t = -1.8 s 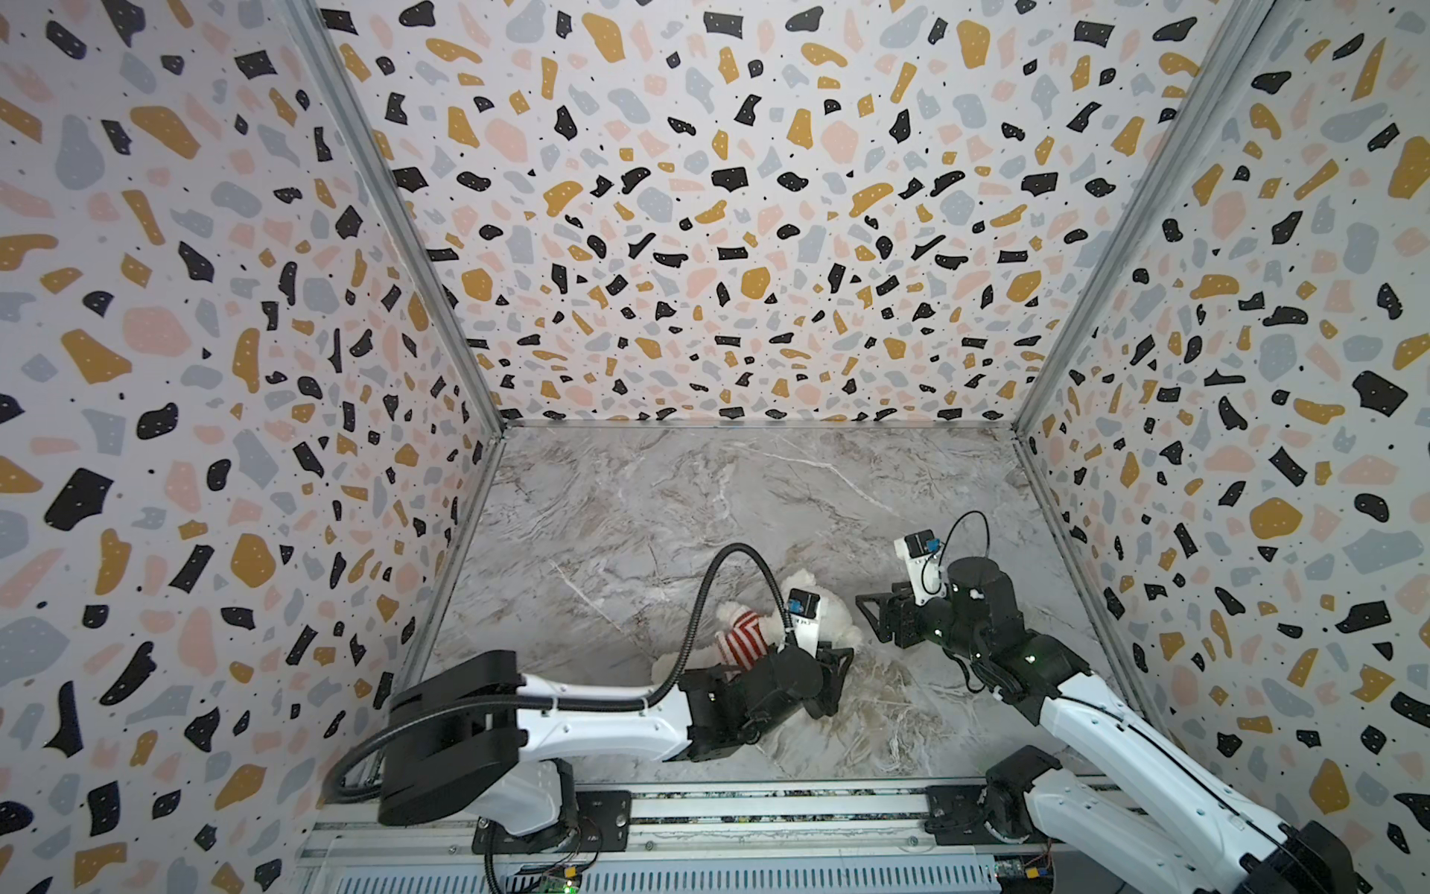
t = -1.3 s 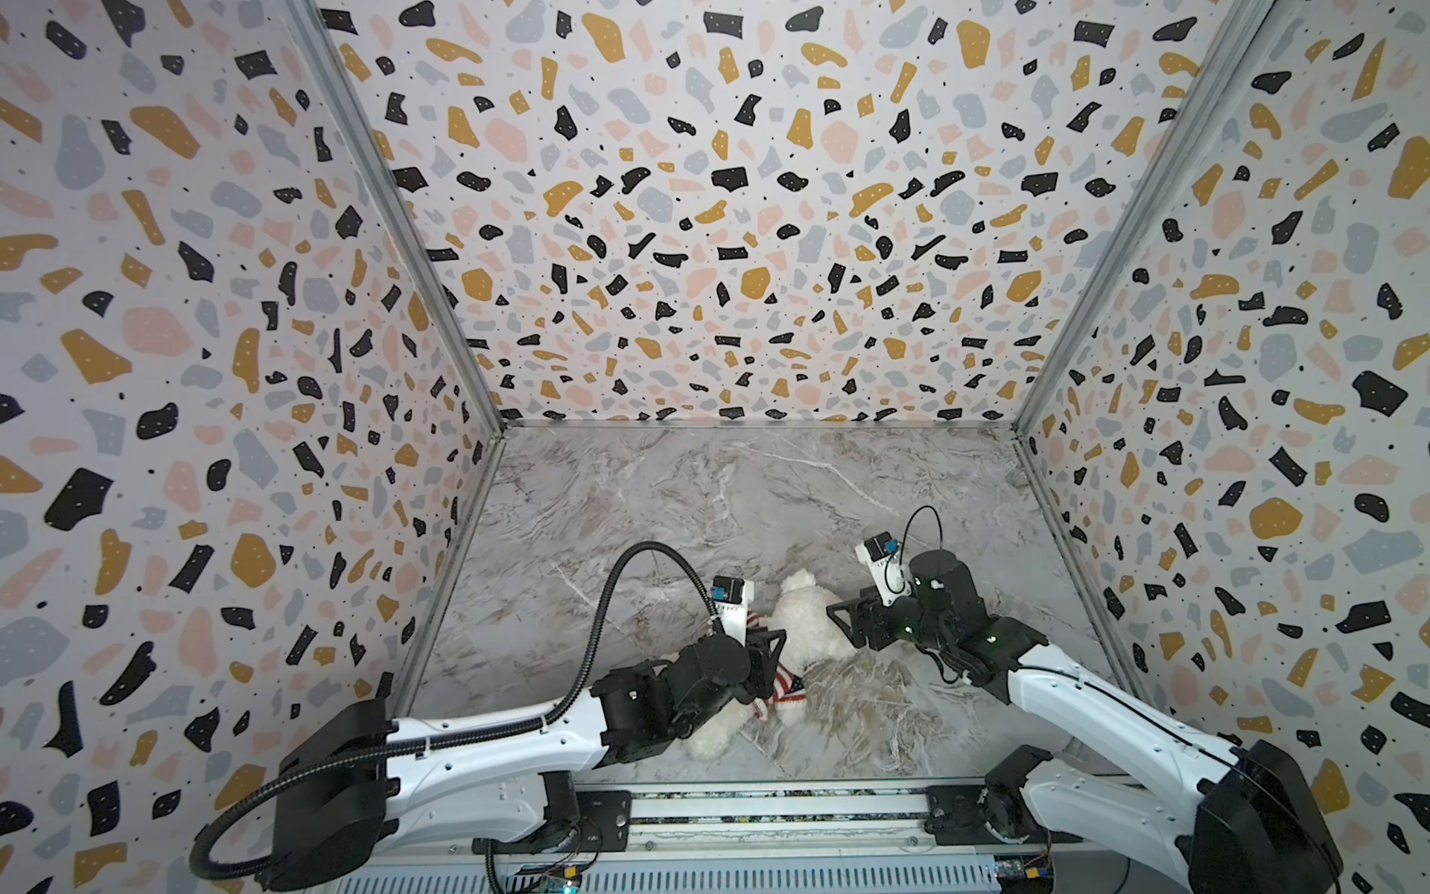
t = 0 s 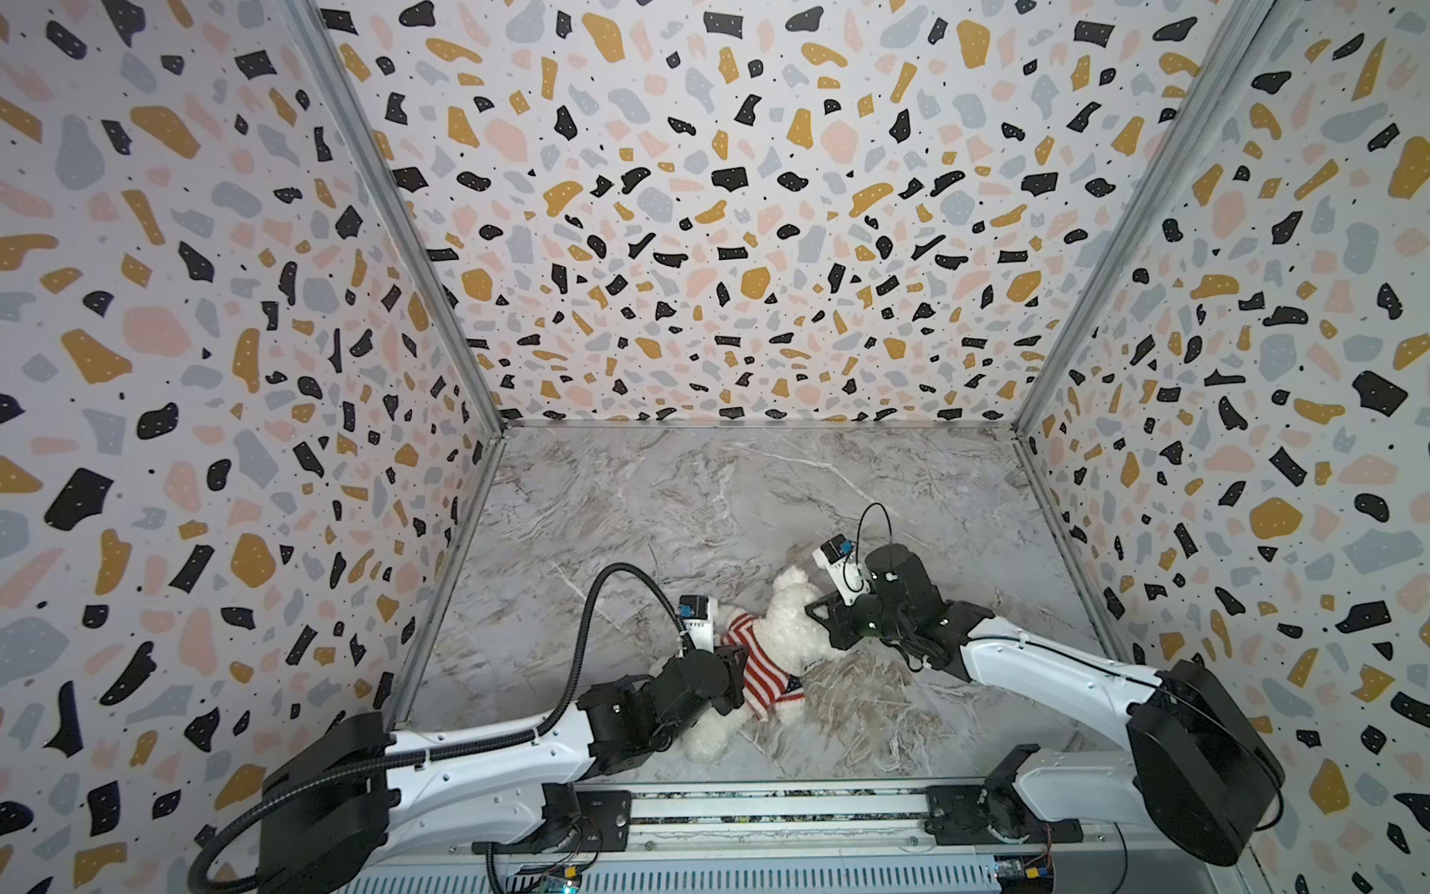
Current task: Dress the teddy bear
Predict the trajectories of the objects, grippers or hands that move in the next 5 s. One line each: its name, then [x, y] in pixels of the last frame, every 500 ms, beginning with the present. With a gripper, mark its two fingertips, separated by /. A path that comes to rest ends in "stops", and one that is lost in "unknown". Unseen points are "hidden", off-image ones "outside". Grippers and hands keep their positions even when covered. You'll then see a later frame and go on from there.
white teddy bear in striped sweater: [755, 659] [757, 633] [766, 619] [766, 619] [766, 619] [771, 610] [777, 603] [789, 599] stops
robot's left gripper: [734, 649]/[747, 650] [706, 617]/[728, 616] [720, 636]/[742, 635] [730, 640]/[738, 639] [728, 636]/[729, 636] [723, 634]/[723, 634] [724, 633]/[745, 631] [755, 644]/[774, 643] [772, 649]/[783, 648] [776, 645]/[777, 645] [760, 645]/[760, 645]
robot's right gripper: [808, 607]/[808, 607] [807, 586]/[808, 585] [815, 578]/[816, 576] [814, 579]/[815, 578] [816, 577]/[817, 576] [820, 575]/[822, 573] [829, 568]/[831, 567] [841, 564]/[843, 563] stops

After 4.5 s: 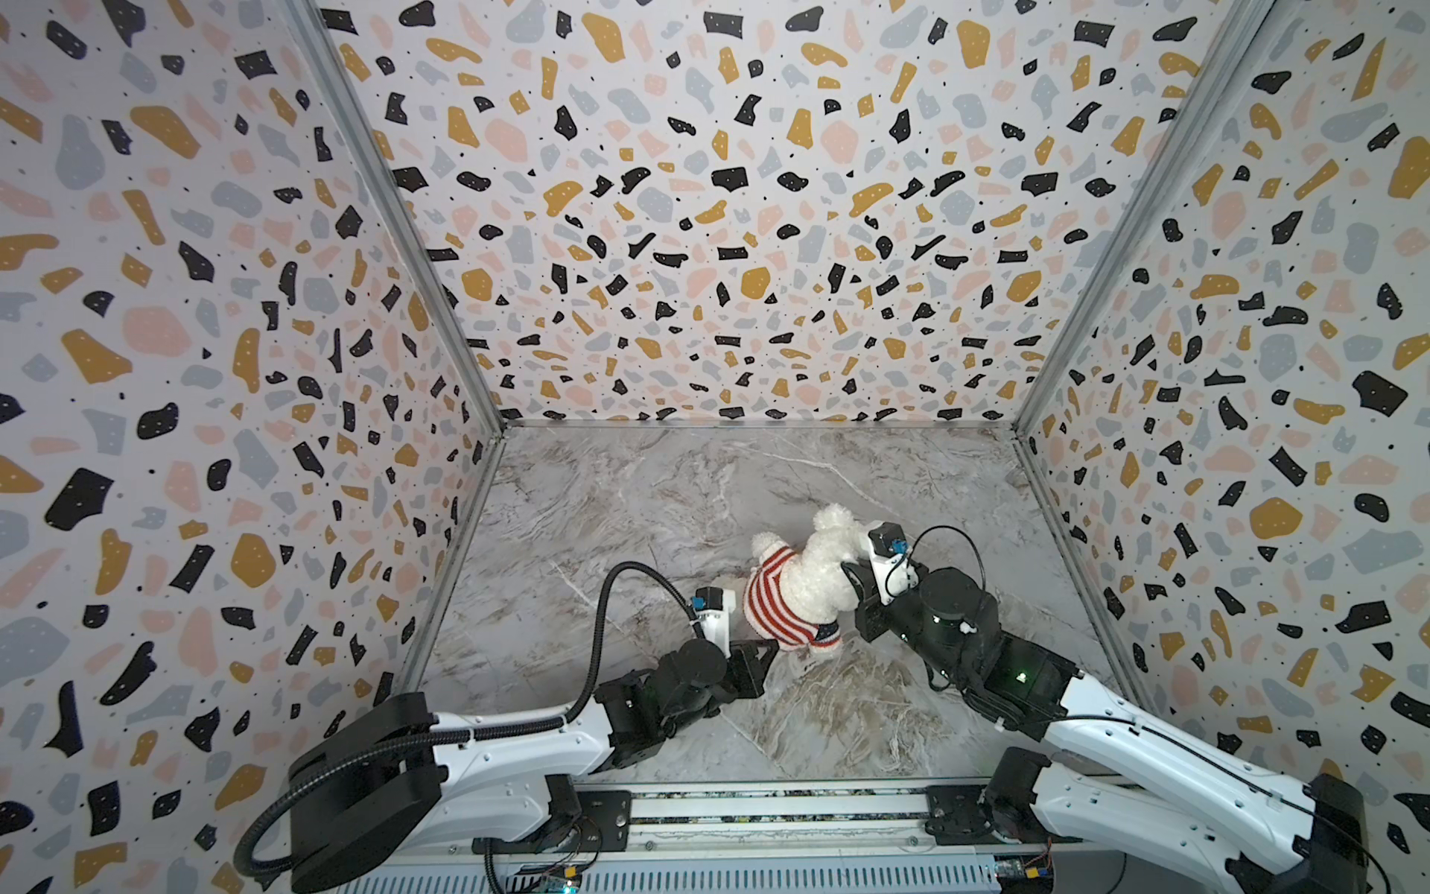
white teddy bear in striped sweater: [793, 597] [795, 596] [797, 595] [797, 600] [795, 611] [792, 619] [789, 619] [789, 619] [791, 620] [819, 627] [841, 634]
robot's left gripper: [776, 645]/[777, 645] [760, 645]/[760, 645] [748, 646]/[764, 647] [738, 632]/[770, 645] [733, 632]/[766, 645] [777, 624]/[810, 647] [849, 635]/[876, 668] [859, 627]/[882, 652] [865, 624]/[868, 627] [872, 612]/[873, 613] [891, 623]/[892, 623]
robot's right gripper: [844, 562]/[846, 561] [844, 563]/[846, 562] [847, 562]/[849, 562] [856, 555]/[858, 554] [854, 589]/[859, 588] [891, 560]/[914, 561] [950, 567]/[974, 573] [952, 573]/[974, 580] stops

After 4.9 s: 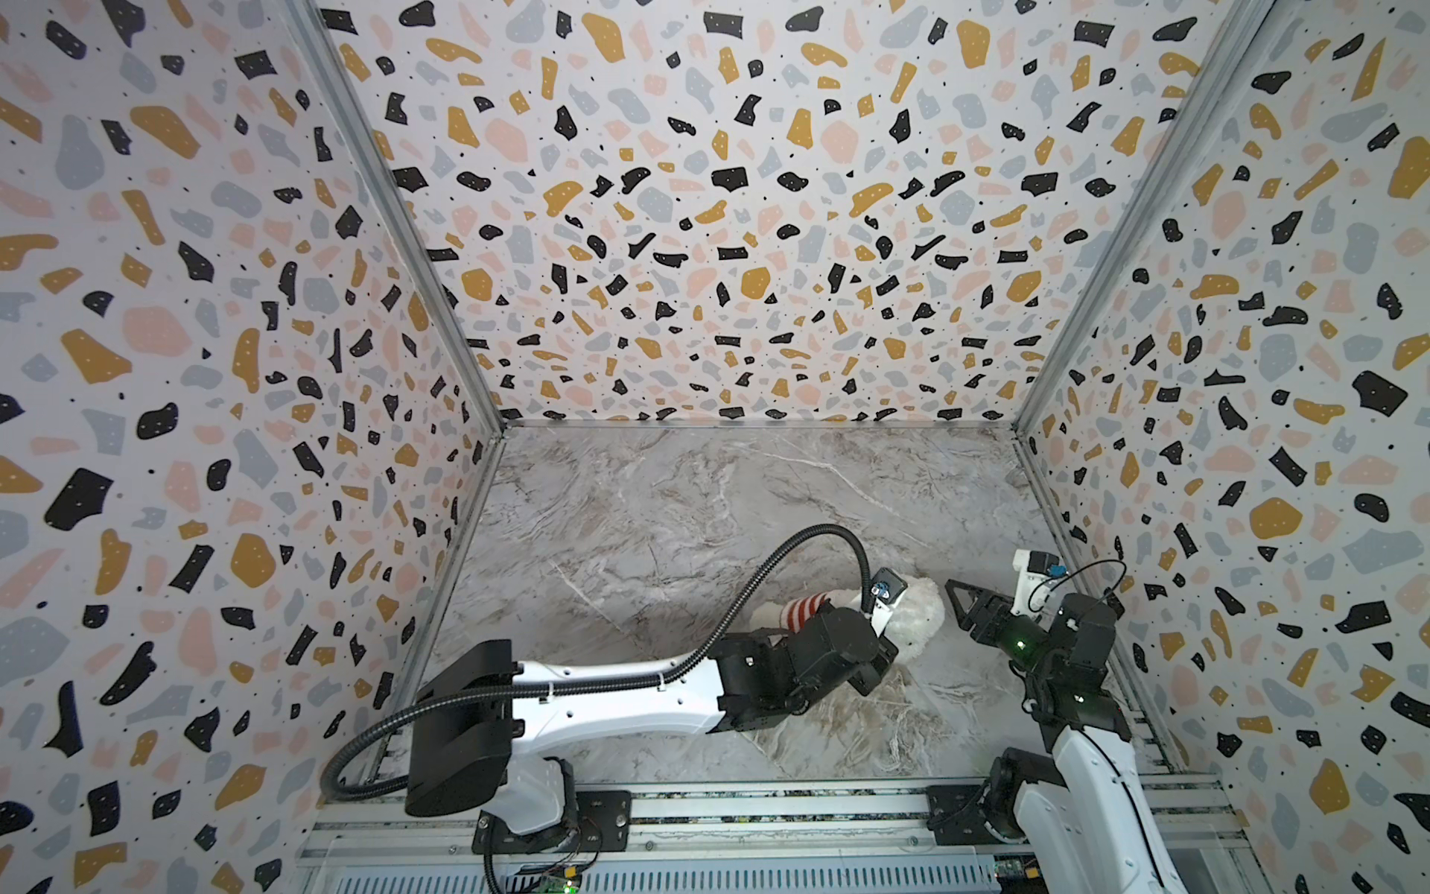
white teddy bear in striped sweater: [842, 633] [834, 641] [826, 649] [819, 643] stops
robot's left gripper: [888, 619]/[889, 620] [894, 609]/[895, 610] [827, 587]/[827, 587] [782, 573]/[782, 573] [764, 583]/[765, 583] [746, 575]/[772, 579] [713, 558]/[767, 567] [636, 559]/[697, 559] [551, 583]/[617, 565] [526, 589]/[590, 571] [522, 582]/[584, 564]
robot's right gripper: [951, 583]/[972, 589] [951, 582]/[972, 588] [948, 583]/[969, 589] [944, 584]/[965, 589] [939, 584]/[961, 589] [935, 586]/[962, 592] [934, 584]/[966, 591] [939, 577]/[984, 583] [951, 568]/[1003, 568] stops

